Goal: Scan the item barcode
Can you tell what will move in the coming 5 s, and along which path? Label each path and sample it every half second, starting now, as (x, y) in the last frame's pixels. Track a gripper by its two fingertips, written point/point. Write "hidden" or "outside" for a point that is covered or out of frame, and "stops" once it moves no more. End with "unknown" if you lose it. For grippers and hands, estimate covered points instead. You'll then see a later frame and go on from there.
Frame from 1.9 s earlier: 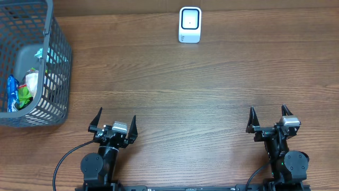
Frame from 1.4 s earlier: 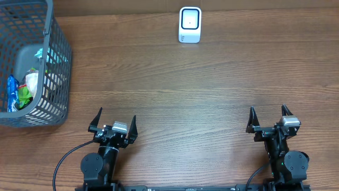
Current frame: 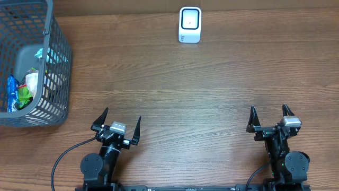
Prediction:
beige plastic pouch: (36, 85) (36, 85) (36, 85) (36, 85) (36, 85) (36, 85) (36, 85) (36, 85) (36, 85) (37, 85) (28, 74)
robot's left gripper: (109, 109)/(137, 117) (111, 108)/(138, 117) (109, 107)/(138, 116) (111, 90)/(139, 100) (103, 47)/(133, 59) (49, 18)/(84, 25) outside/(11, 47) (8, 92)/(28, 73) (21, 98)/(39, 81) (42, 102)/(57, 88) (51, 98)/(52, 97)
robot's right gripper: (252, 107)/(282, 105) (248, 109)/(277, 105) (249, 109)/(279, 104) (250, 109)/(280, 102) (249, 87)/(280, 80) (234, 70)/(260, 65) (230, 70)/(255, 65) stops

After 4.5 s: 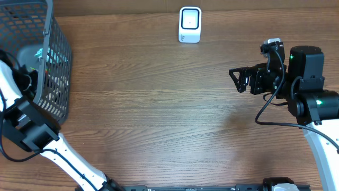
beige plastic pouch: (37, 85) (28, 74) (19, 62) (58, 35) (137, 49) (176, 80) (165, 92) (153, 93) stops
robot's left gripper: (42, 102)/(57, 88) (51, 98)/(52, 97) (18, 65)/(19, 64) (38, 32)/(39, 32) (141, 49)/(142, 49) (175, 76)/(176, 76) (166, 86)/(167, 86) (142, 79)/(156, 78) (89, 37)/(107, 33) outside (11, 77)/(27, 64)
robot's right gripper: (230, 73)/(254, 67) (230, 72)/(254, 66) (230, 71)/(254, 66) (235, 65)/(260, 62) (245, 61)/(269, 63) (245, 64)/(269, 66) (245, 64)/(270, 66) (245, 65)/(270, 67) (245, 65)/(270, 68) (245, 67)/(269, 70) (245, 64)/(270, 67)

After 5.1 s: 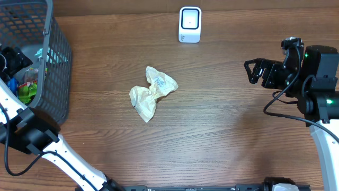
green candy bag: (30, 88) (30, 88) (30, 88) hidden (46, 84) (49, 83) (49, 83) (49, 83) (48, 84) (51, 88) (53, 92)
robot's left gripper: (13, 76)/(30, 63) (19, 70)/(37, 59) (26, 80)/(44, 70) (37, 87)/(43, 84) (40, 78)/(40, 78) outside (0, 69)/(25, 50) (28, 87)/(48, 71) (46, 85)/(48, 83) (32, 63)/(32, 63) (10, 26)/(10, 26)

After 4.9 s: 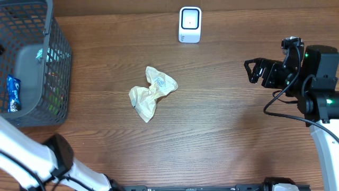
robot's left gripper: outside (25, 27)/(37, 22) (7, 39)/(42, 24) (16, 52)/(43, 37) (31, 62)/(55, 47) (33, 64)/(57, 49) (39, 62)/(58, 45) (30, 57)/(48, 39) outside/(13, 39) (14, 82)/(32, 61) (38, 83)/(56, 66)

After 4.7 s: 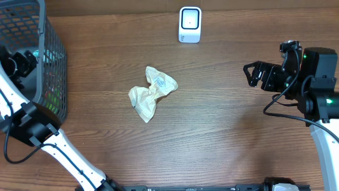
green candy bag: (51, 94) (51, 94) (49, 88) (38, 77) (55, 69) (91, 63) (114, 73) (128, 90) stops
robot's left gripper: (26, 85)/(43, 66) (43, 86)/(60, 70) (54, 82)/(55, 81) (49, 73)/(49, 73) outside (72, 31)/(73, 31) (127, 61)/(127, 61) (126, 79)/(147, 76) (112, 26)/(140, 25) (6, 43)/(35, 29) outside

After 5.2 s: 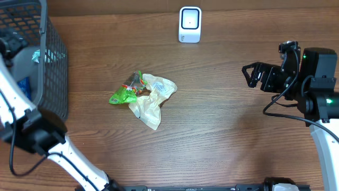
beige plastic pouch: (153, 100) (153, 100) (153, 100) (153, 100) (153, 100) (153, 100) (153, 100) (153, 100) (155, 101) (160, 103) (160, 103)
teal packet: (46, 56) (53, 55) (55, 58) (56, 61) (47, 57) (28, 31) (96, 23) (131, 74) (138, 97) (139, 108) (136, 109)
grey plastic basket: (29, 64) (33, 62) stops
robot's left gripper: (7, 60)/(26, 43) (36, 53)/(55, 40) (48, 60)/(61, 49) (57, 57)/(57, 57) (44, 49)/(44, 49) (24, 26)/(24, 26) (100, 25)/(100, 24) (142, 75)/(142, 75) (139, 89)/(146, 90) (134, 61)/(149, 62) (18, 57)/(41, 47)

